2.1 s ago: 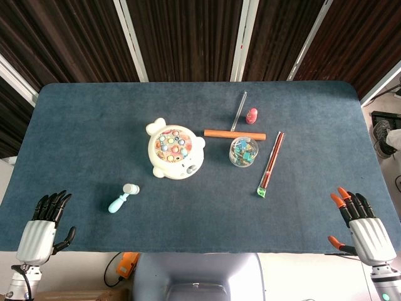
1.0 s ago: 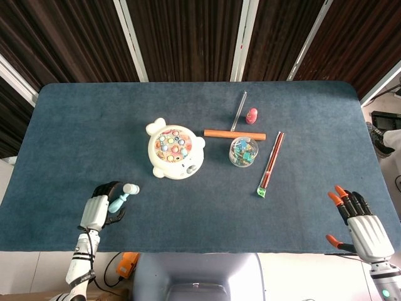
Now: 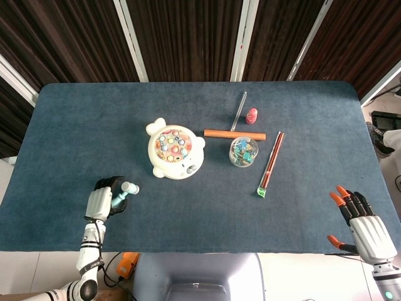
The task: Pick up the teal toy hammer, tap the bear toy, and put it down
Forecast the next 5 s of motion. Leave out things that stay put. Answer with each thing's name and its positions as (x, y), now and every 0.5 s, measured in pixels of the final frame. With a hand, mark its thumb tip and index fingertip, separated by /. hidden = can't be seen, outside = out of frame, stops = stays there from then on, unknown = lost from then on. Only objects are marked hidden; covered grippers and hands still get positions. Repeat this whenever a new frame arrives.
teal toy hammer: (124, 194) (124, 195) (124, 196) (124, 194) (123, 196) (123, 196) (122, 196) (122, 193) (122, 191) (126, 185) (138, 169)
left robot hand: (126, 200)/(123, 178) (125, 201)/(123, 182) (125, 201)/(122, 186) (123, 199)/(124, 187) (125, 199)/(123, 187) (124, 199)/(123, 188) (123, 198)/(122, 187) (123, 196)/(120, 185) (123, 194)/(120, 183) (128, 189)/(123, 177) (140, 174)/(134, 162)

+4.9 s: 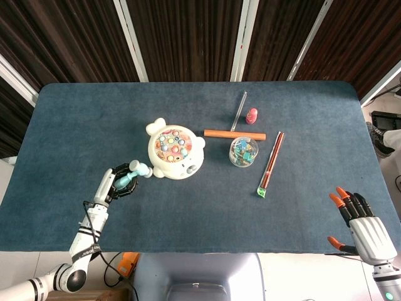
teal toy hammer: (134, 174) (154, 150) (157, 145) (160, 145) (167, 149) (169, 151) (167, 157) (154, 179) (149, 191) (147, 187) (145, 188)
left robot hand: (136, 179)/(130, 166) (155, 155)/(152, 144) (159, 150)/(155, 140) (161, 150)/(158, 140) (168, 154)/(165, 143) (171, 155)/(167, 145) (169, 162)/(165, 150) (155, 184)/(153, 172) (152, 195)/(149, 185) (149, 191)/(146, 181) (146, 192)/(144, 181)
right robot hand: (329, 238)/(330, 194) (333, 235)/(335, 192) (336, 235)/(340, 191) (336, 235)/(340, 191) (337, 236)/(342, 191) (338, 235)/(343, 191) (335, 237)/(338, 193) (333, 238)/(335, 194) stops

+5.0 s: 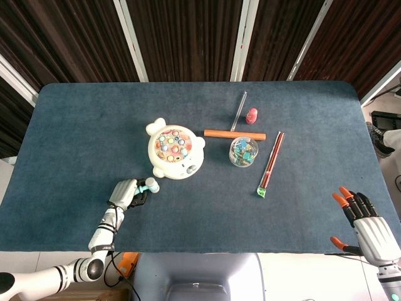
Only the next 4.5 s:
left robot hand: (146, 192)/(144, 181) (146, 194)/(145, 182) (147, 193)/(144, 181) (144, 193)/(142, 181) (141, 193)/(138, 180) (142, 194)/(138, 180) (141, 192)/(138, 167) (139, 193)/(137, 165) (134, 197)/(134, 167) (115, 204)/(120, 172)

